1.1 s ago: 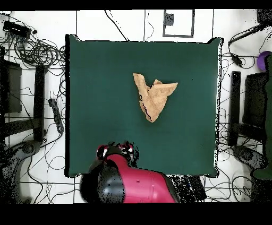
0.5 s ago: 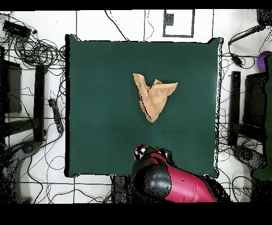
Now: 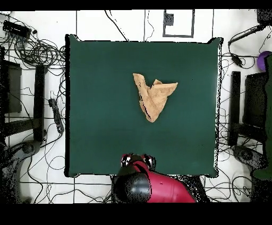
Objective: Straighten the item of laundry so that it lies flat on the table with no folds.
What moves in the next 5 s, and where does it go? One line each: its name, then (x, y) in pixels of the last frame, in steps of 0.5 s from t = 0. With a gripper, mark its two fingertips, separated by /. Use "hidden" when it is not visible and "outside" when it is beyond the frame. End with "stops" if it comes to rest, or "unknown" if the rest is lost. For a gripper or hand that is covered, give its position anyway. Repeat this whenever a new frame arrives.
red robot arm gripper: (131, 155)/(143, 155) (120, 164)/(132, 164) (118, 166)/(129, 166) (116, 163)/(127, 163) (112, 155)/(123, 155) (103, 147)/(114, 147) (96, 138)/(108, 139) (101, 128)/(113, 129) (109, 119)/(121, 120) (116, 114)/(128, 115) (119, 114)/(132, 115)

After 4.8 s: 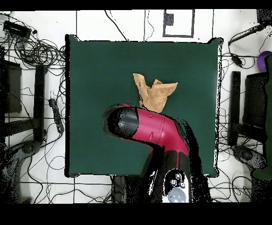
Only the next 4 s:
red robot arm gripper: (122, 112)/(135, 113) (114, 117)/(127, 118) (110, 121)/(122, 122) (116, 127)/(126, 127) (128, 134)/(138, 134) (130, 130)/(142, 131) (128, 132)/(139, 132) (127, 134)/(136, 134) (127, 135)/(136, 135)

